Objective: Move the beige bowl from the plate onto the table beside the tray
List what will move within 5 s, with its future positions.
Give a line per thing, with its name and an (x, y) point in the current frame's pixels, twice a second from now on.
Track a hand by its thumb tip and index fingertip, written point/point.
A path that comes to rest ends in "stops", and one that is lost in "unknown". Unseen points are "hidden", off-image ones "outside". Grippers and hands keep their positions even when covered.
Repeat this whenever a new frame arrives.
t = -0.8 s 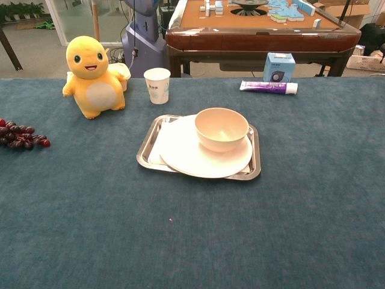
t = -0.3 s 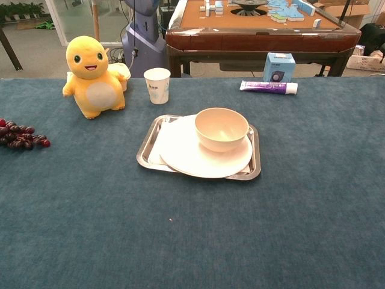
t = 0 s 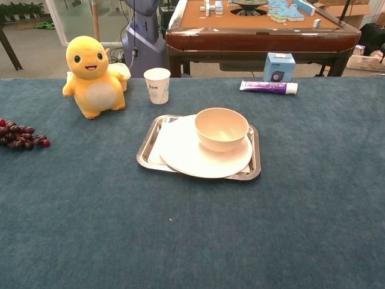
five-fingered robot hand: outside (384, 111)/(365, 71) (331, 109)/(299, 70) (288, 111)/(255, 75) (253, 124)/(223, 91) (230, 134)/(202, 103) (226, 141)/(197, 110) (227, 143)/(197, 111) (226, 140)/(198, 108) (224, 138)/(198, 108) (224, 135)/(198, 106)

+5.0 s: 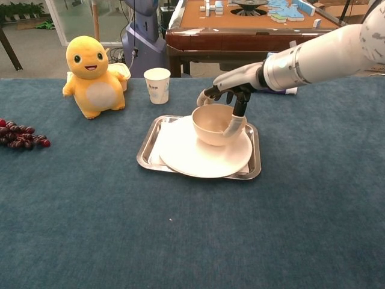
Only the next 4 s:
beige bowl: (219, 125) (226, 109) (249, 101) (297, 110) (313, 129) (308, 145) (308, 151) stops
five-fingered robot hand: (224, 135)/(198, 106) (232, 119)/(205, 89) (257, 112)/(226, 79) (310, 124)/(270, 86) (327, 145)/(285, 106) (323, 157)/(280, 119) (325, 142)/(277, 102) (368, 87)/(320, 27) outside

